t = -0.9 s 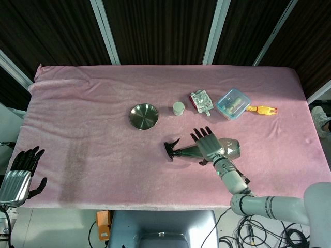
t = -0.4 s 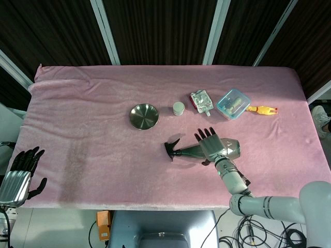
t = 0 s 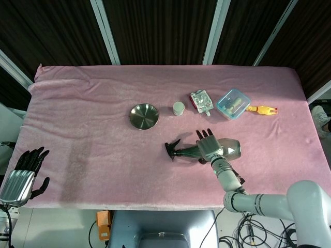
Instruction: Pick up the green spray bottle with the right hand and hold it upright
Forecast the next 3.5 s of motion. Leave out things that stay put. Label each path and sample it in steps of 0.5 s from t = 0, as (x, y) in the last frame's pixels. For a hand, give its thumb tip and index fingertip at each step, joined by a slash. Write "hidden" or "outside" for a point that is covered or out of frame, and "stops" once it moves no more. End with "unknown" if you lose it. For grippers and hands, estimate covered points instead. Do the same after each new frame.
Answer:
green spray bottle: (208, 149) (208, 144) (217, 131) (228, 139) (234, 145) (239, 148) stops
left robot hand: (48, 178)/(49, 151) (49, 177)/(50, 150) (55, 179)/(59, 153) (62, 186)/(68, 161) (65, 188)/(72, 164) (64, 188)/(71, 162) (65, 187)/(71, 162) (63, 187)/(69, 161)
right robot hand: (199, 160)/(197, 131) (194, 151)/(196, 133) (205, 136)/(213, 119) (217, 142)/(227, 126) (224, 146)/(235, 132) (229, 149)/(234, 134) (233, 156)/(241, 133) (246, 166)/(268, 135)

